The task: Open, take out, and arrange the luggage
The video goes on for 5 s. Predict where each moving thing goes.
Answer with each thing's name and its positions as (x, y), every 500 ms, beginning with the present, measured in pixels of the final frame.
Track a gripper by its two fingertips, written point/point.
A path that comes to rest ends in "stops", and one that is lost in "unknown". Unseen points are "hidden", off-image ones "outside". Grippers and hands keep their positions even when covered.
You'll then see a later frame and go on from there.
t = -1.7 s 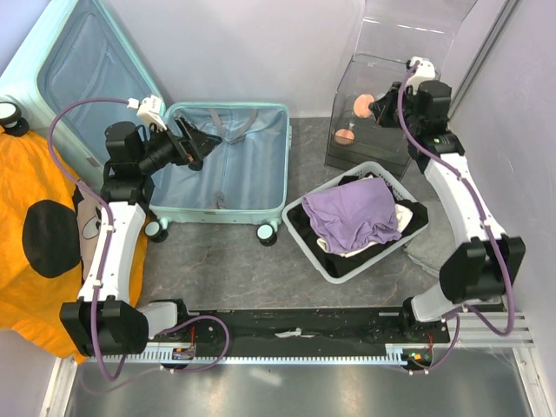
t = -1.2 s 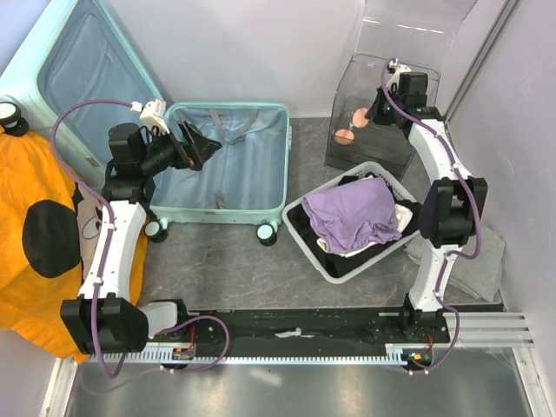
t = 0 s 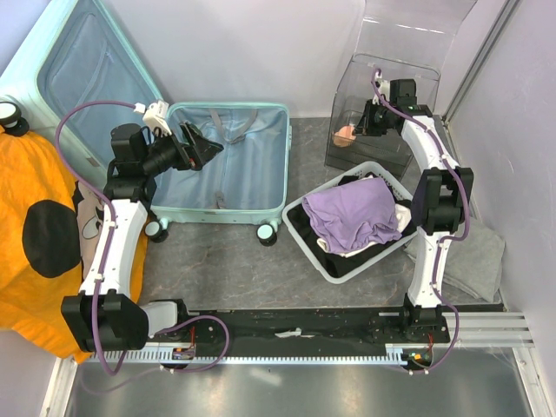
robot's left gripper: (202, 149)/(221, 146) (203, 150)/(222, 147) (203, 150)/(222, 147) (204, 150)/(223, 148) (205, 150)/(224, 147) (206, 150)/(225, 148) (205, 151)/(224, 149) (203, 152)/(226, 150) (190, 130)/(202, 127) (185, 132)/(195, 129) (188, 137)/(194, 135)
robot's right gripper: (354, 133)/(354, 133) (354, 133)/(354, 133) (353, 130)/(353, 130) (353, 133)/(353, 133) (352, 134)/(352, 134) (349, 136)/(356, 137) (351, 126)/(368, 129) (353, 106)/(367, 106) (345, 126)/(352, 125) (336, 129)/(343, 127) (332, 132)/(338, 129)

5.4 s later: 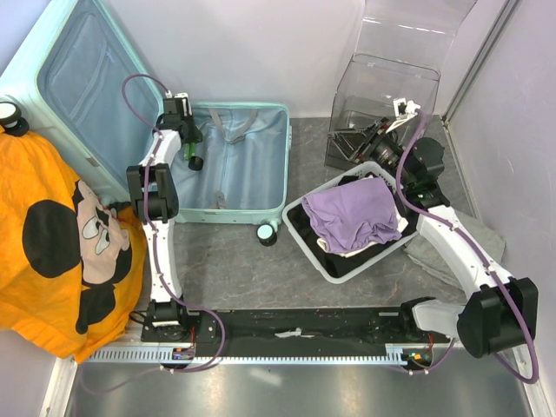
dark green round makeup puff: (195, 136) (199, 123) (239, 147) (251, 161) (254, 166) (256, 168) (258, 170) (260, 165) (314, 136) (361, 121) (373, 125)
robot's left gripper: (194, 138)/(194, 138) (194, 123)/(194, 123) (233, 150)/(233, 150) (245, 161)/(245, 161) (249, 168)/(249, 168) (252, 169)/(252, 169) (252, 169)/(252, 169) (248, 167)/(252, 168) (234, 162)/(243, 165) (230, 164)/(240, 166) (230, 165)/(241, 167)
robot's right gripper: (329, 134)/(336, 131) (325, 138)/(332, 135) (289, 153)/(297, 150) (276, 163)/(287, 158) (264, 169)/(273, 165) (262, 168)/(265, 166) (261, 167)/(261, 167) (264, 163)/(264, 163) (303, 138)/(303, 138) (372, 113)/(372, 113) (374, 127)/(374, 127)

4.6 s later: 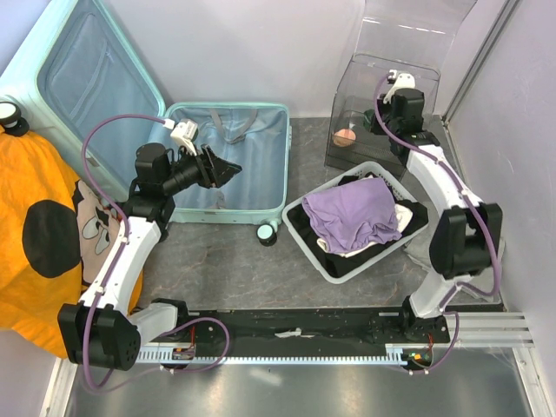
dark green round makeup puff: (371, 119) (374, 128) (366, 136) (363, 134) (359, 135) (366, 138) (370, 141) stops
robot's left gripper: (229, 164)/(240, 167) (230, 165)/(241, 167) (230, 165)/(241, 167) (230, 165)/(241, 167) (230, 165)/(241, 167) (230, 165)/(241, 167) (230, 165)/(241, 168) (230, 165)/(241, 168) (230, 165)/(241, 168) (223, 165)/(237, 167) (199, 123)/(222, 117)
robot's right gripper: (373, 118)/(373, 118) (376, 125)/(376, 125) (365, 137)/(365, 137) (366, 133)/(366, 133) (362, 134)/(362, 134) (369, 137)/(369, 137) (370, 140)/(379, 142) (367, 138)/(386, 142) (377, 125)/(396, 128) (368, 114)/(387, 114) (362, 107)/(376, 107)

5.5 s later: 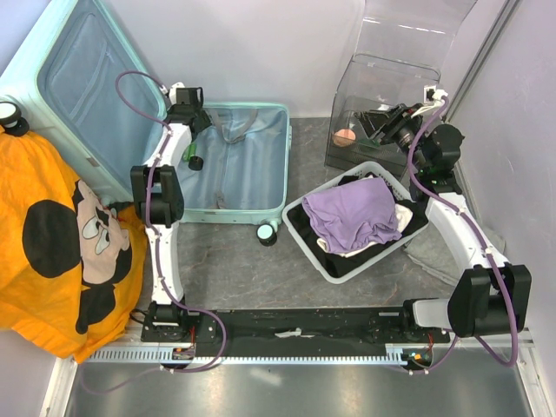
robot's left gripper: (191, 131)/(205, 123) (189, 139)/(200, 132) (184, 140)/(194, 133) (184, 136)/(194, 129) (186, 134)/(192, 130) (190, 141)/(200, 132) (193, 142)/(195, 140) (197, 144)/(197, 144) (183, 137)/(190, 133) (190, 142)/(200, 136) (190, 140)/(200, 134)

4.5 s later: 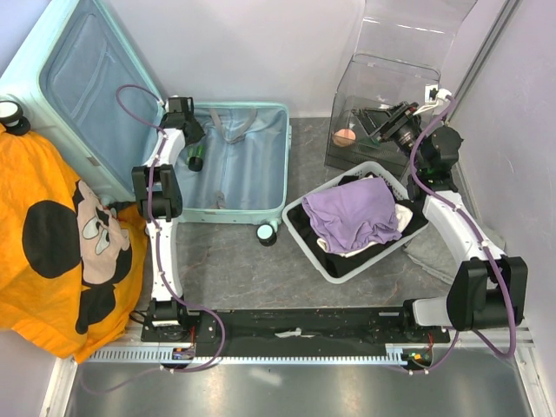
dark green round makeup puff: (195, 136) (195, 135) (197, 133) (200, 135) (203, 129) (228, 137) (253, 157) (264, 173) (268, 176) (268, 177) (282, 167)
robot's left gripper: (190, 142)/(200, 136) (191, 140)/(199, 134) (194, 137)/(194, 137) (200, 143)/(200, 143) (199, 126)/(199, 126) (224, 140)/(224, 140) (245, 167)/(245, 167) (257, 176)/(257, 176) (261, 179)/(261, 179) stops
robot's right gripper: (354, 109)/(364, 109) (353, 109)/(363, 110) (353, 109)/(363, 110) (353, 109)/(363, 110) (353, 109)/(362, 110) (309, 132)/(322, 128) (284, 158)/(293, 153) (274, 169)/(282, 163) (271, 168)/(274, 165) (271, 172)/(275, 169) (274, 173)/(274, 173)

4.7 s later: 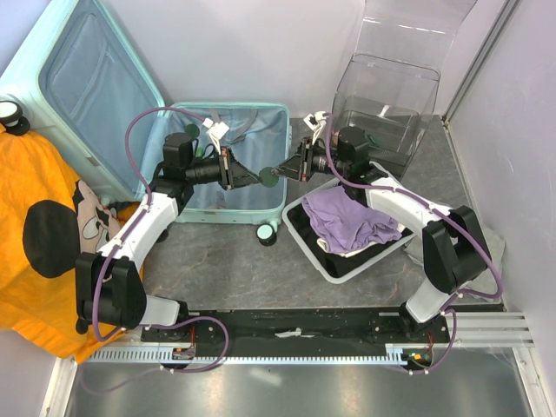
dark green round makeup puff: (268, 177) (294, 158) (328, 140) (373, 126) (376, 131) (371, 136) (370, 139) stops
robot's left gripper: (261, 179)/(261, 179) (259, 178)/(263, 181) (225, 163)/(242, 165) (215, 161)/(232, 163) (218, 162)/(234, 164) (220, 163)/(235, 166) (220, 163)/(236, 165) (219, 162)/(236, 165) (192, 143)/(217, 135) (198, 139)/(210, 133) (193, 143)/(200, 137)
robot's right gripper: (273, 172)/(274, 171) (276, 171)/(276, 171) (355, 110)/(355, 110) (369, 128)/(369, 128) (373, 131)/(373, 131) (366, 133)/(366, 133) (363, 133)/(374, 134) (369, 128)/(389, 130) (367, 124)/(386, 126) (360, 128)/(377, 129) (359, 125)/(376, 126)

